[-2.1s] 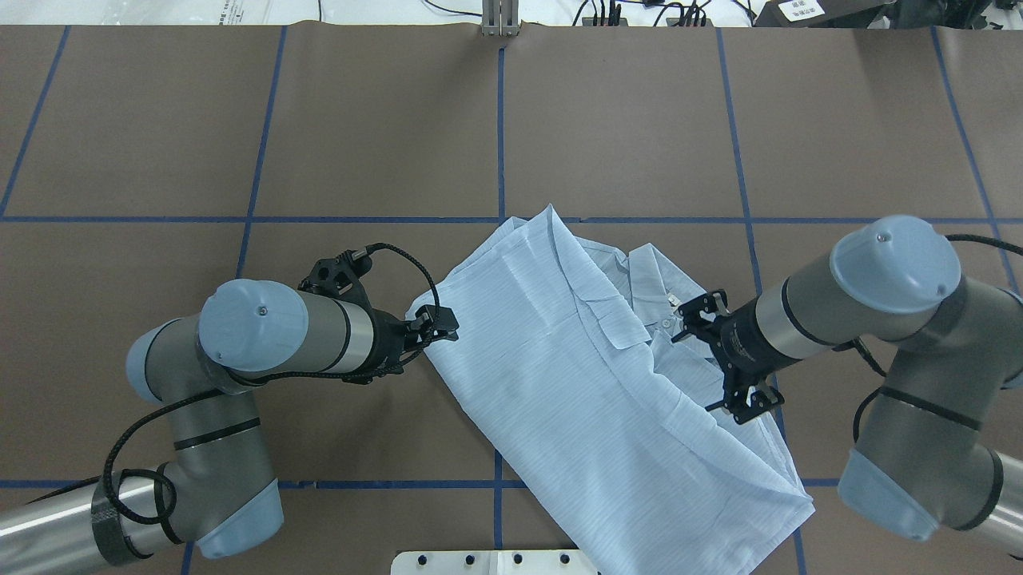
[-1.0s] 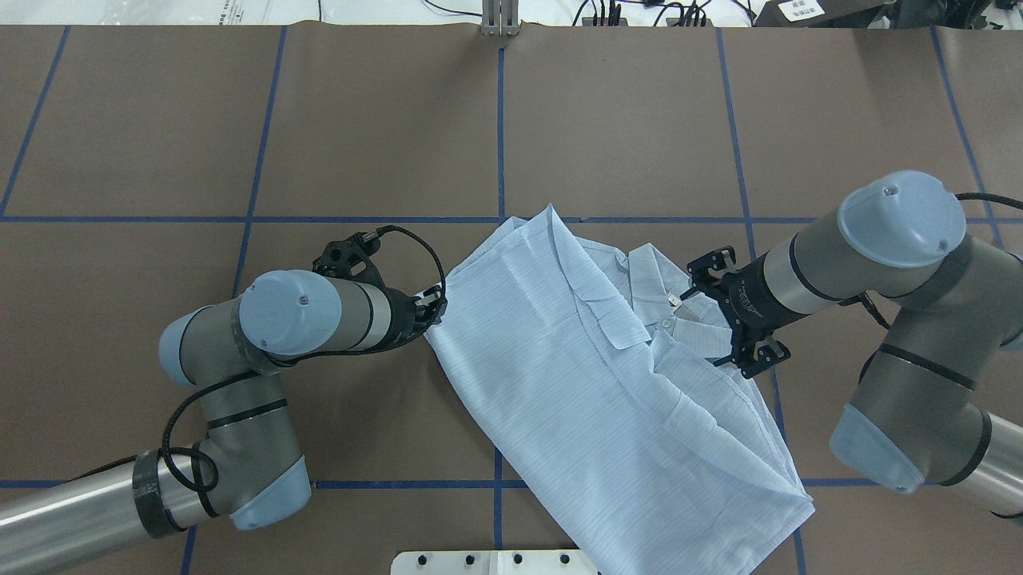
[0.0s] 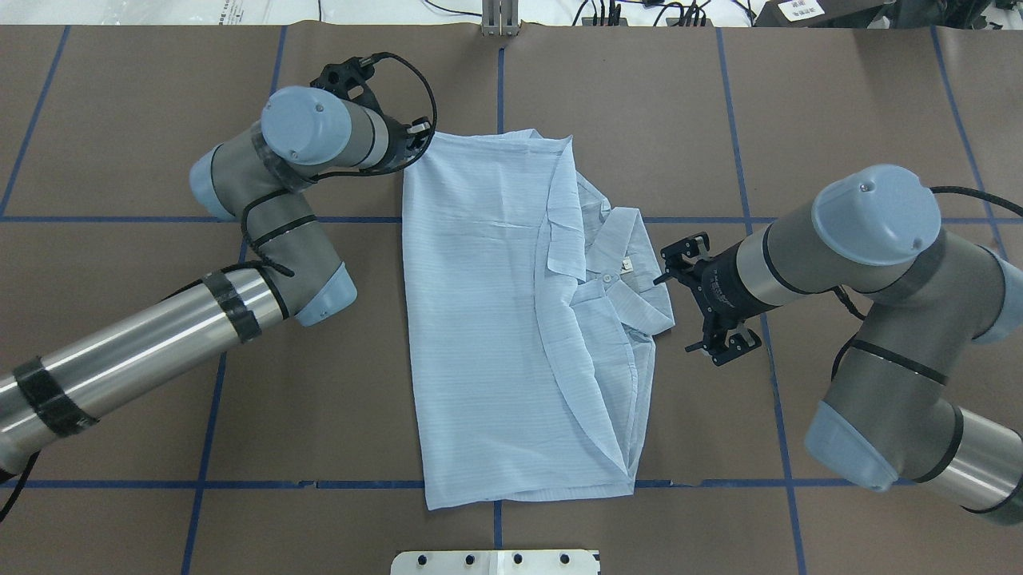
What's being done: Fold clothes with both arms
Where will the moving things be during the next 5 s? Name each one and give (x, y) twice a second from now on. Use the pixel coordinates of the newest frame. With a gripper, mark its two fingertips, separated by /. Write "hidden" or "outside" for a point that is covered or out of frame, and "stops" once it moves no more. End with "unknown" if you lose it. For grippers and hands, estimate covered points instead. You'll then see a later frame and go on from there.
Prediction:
light blue shirt: (523, 319) (515, 306) (508, 294) stops
robot's left gripper: (416, 152)/(416, 152) (423, 116)/(426, 115) (381, 151)/(424, 132) (337, 168)/(385, 145) (316, 175)/(363, 152) (314, 176)/(362, 153) (313, 176)/(361, 153) (314, 172)/(361, 149) (313, 169)/(362, 145) (297, 176)/(347, 152) (291, 180)/(340, 155)
robot's right gripper: (658, 285)/(688, 345) (604, 277)/(634, 336) (558, 330)/(600, 379) (543, 400)/(605, 408) (548, 416)/(608, 398) (542, 414)/(599, 392) (554, 403)/(610, 380) (617, 396)/(675, 374) (662, 409)/(723, 387) (597, 376)/(657, 356) (566, 341)/(623, 324)

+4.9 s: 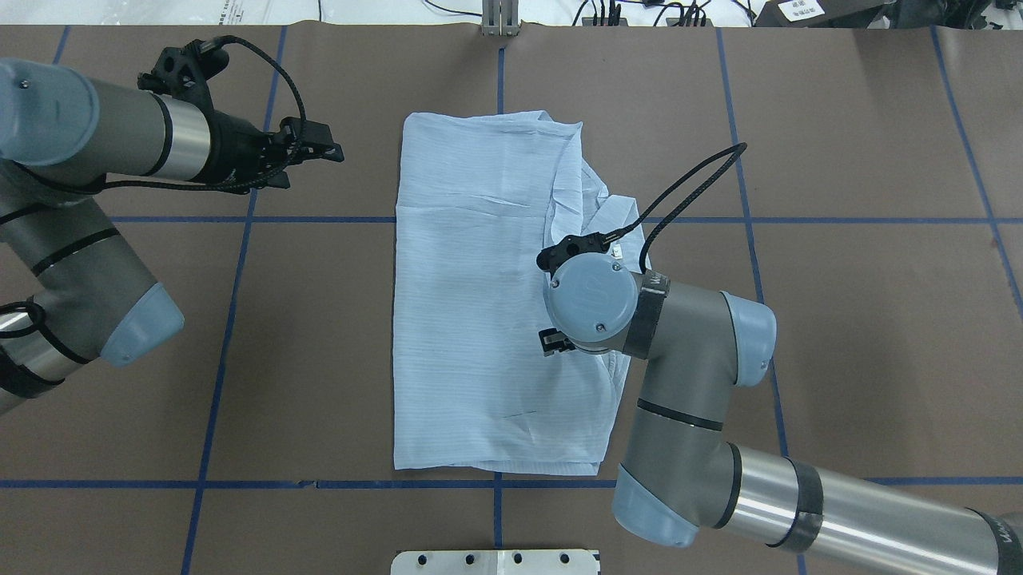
robot's right gripper: (568, 345)/(625, 327) (591, 306)/(647, 289) (664, 300)/(722, 281) (635, 330)/(699, 330) (576, 387)/(633, 418) (566, 406)/(596, 461) (563, 414)/(586, 469) (565, 424)/(587, 478) (571, 424)/(593, 474) (577, 438)/(585, 457) (580, 441)/(580, 442)

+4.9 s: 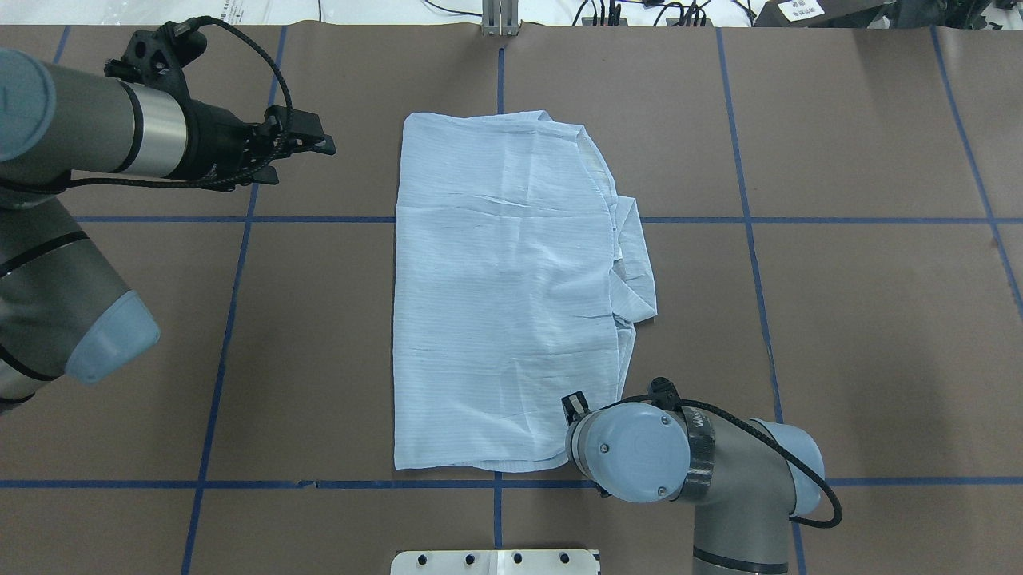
light blue shirt: (508, 294) (508, 294) (508, 294) (508, 294) (509, 294) (510, 294) (510, 294) (511, 295) (511, 295) (513, 301) (517, 319)
robot's left gripper: (279, 175)/(331, 147) (296, 229)/(346, 193) (338, 371)/(391, 336) (364, 438)/(409, 400) (372, 464)/(415, 431) (389, 468)/(428, 437) (396, 464)/(428, 440) (397, 472)/(427, 449) (410, 466)/(417, 460) (420, 465)/(420, 465) (408, 462)/(408, 462)
robot's right gripper: (580, 441)/(580, 442) (579, 443)/(579, 444) (581, 446)/(581, 447) (583, 448)/(584, 449) (583, 450)/(584, 450) (583, 450)/(584, 451) (583, 450)/(583, 451) (583, 451)/(583, 452) (582, 451)/(582, 452) (585, 461)/(585, 462) (604, 466)/(604, 467)

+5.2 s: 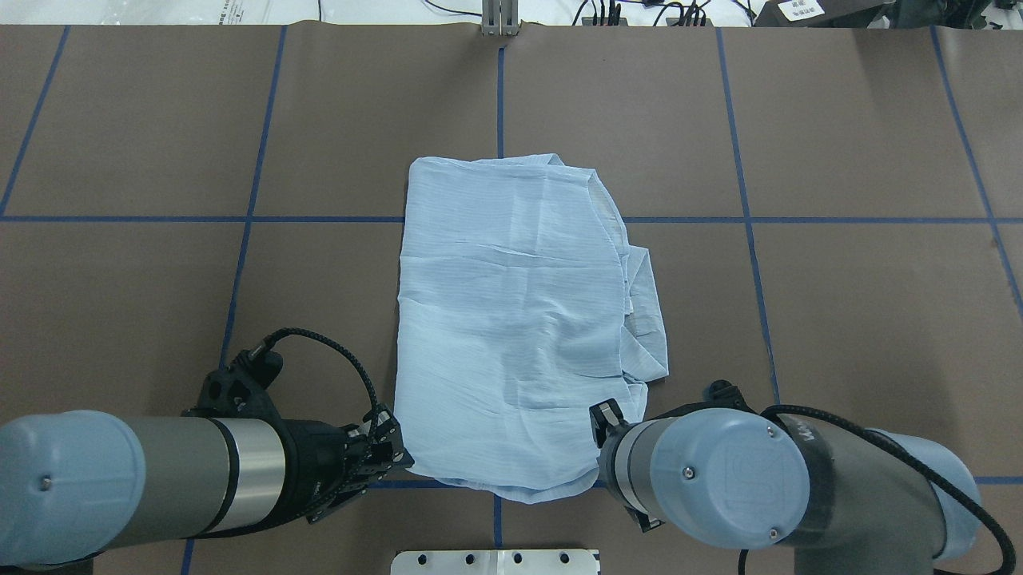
light blue shirt: (519, 327) (521, 279) (520, 267) (518, 242) (518, 233) stops
robot's left gripper: (411, 424)/(411, 424) (429, 292)/(429, 291) (431, 202)/(431, 202) (427, 149)/(427, 149) (422, 138)/(423, 138) (382, 115)/(409, 100) (269, 101)/(299, 96) (82, 90)/(114, 97) outside outside outside
robot's right gripper: (608, 430)/(608, 431) (599, 292)/(600, 293) (576, 198)/(576, 199) (573, 152)/(573, 153) (571, 143)/(576, 151) (608, 103)/(639, 141) (748, 110)/(795, 144) (934, 141)/(993, 159) outside outside outside

